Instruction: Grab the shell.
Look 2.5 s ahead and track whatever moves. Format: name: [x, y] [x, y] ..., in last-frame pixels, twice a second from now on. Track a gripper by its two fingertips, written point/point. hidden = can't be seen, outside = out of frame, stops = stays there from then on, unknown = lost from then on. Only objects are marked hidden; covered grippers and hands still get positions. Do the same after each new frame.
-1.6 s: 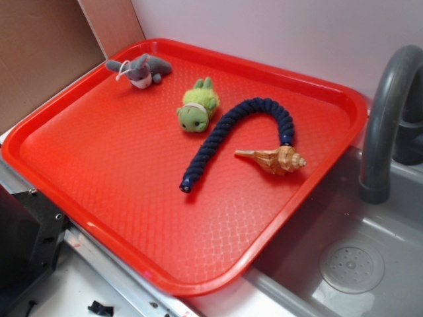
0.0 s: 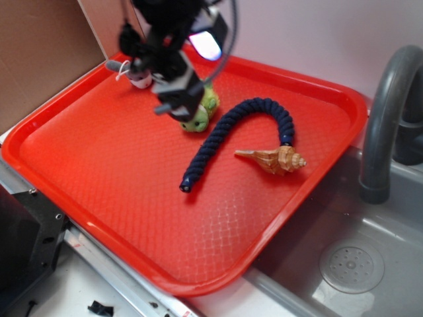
orange spiral seashell: [276, 160] [276, 160] [276, 159] [275, 159] [215, 98] [115, 17]
robot's right gripper: [231, 59]/[210, 106] [284, 116]/[256, 156] [307, 156]/[278, 195] [307, 160]/[289, 191] [254, 103]/[252, 135] outside/[155, 14]

